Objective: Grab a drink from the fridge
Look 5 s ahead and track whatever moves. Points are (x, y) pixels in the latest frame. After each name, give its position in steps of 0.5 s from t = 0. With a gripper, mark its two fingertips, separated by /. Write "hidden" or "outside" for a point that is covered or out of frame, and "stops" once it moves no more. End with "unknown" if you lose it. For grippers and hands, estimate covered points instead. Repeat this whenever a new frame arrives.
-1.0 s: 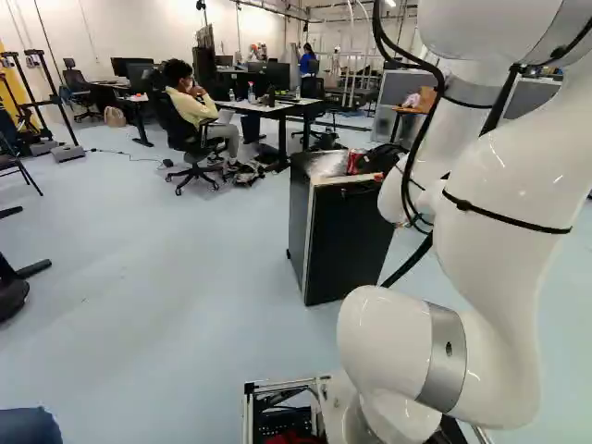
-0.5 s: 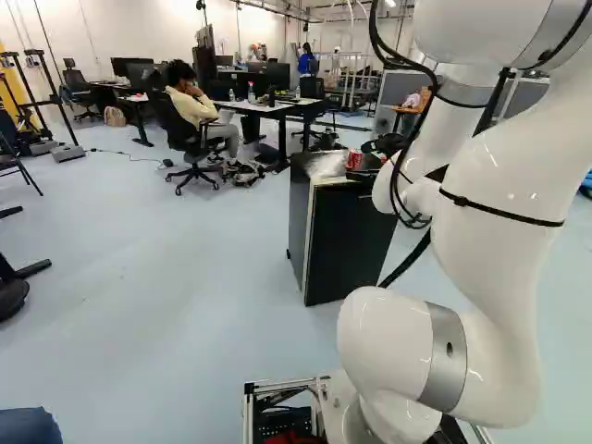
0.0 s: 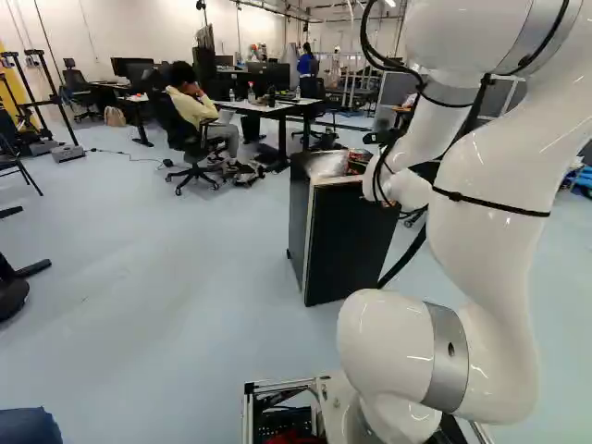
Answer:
robot's right gripper: (354, 155)/(388, 153) (358, 150)/(392, 153) (350, 153)/(384, 157) (346, 155)/(380, 158) (344, 160)/(376, 164) (341, 157)/(372, 160) (341, 155)/(371, 158) (346, 155)/(365, 157) (350, 154)/(361, 155) (351, 147)/(363, 148) (352, 144)/(363, 145)

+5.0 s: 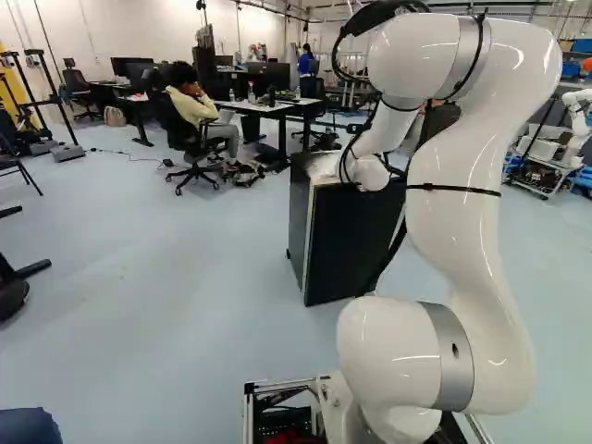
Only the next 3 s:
robot's right gripper: (352, 144)/(363, 145) (350, 144)/(361, 145) (344, 146)/(356, 147) (336, 153)/(349, 153) (327, 166)/(340, 166) (321, 181)/(335, 181) (318, 193)/(333, 192)

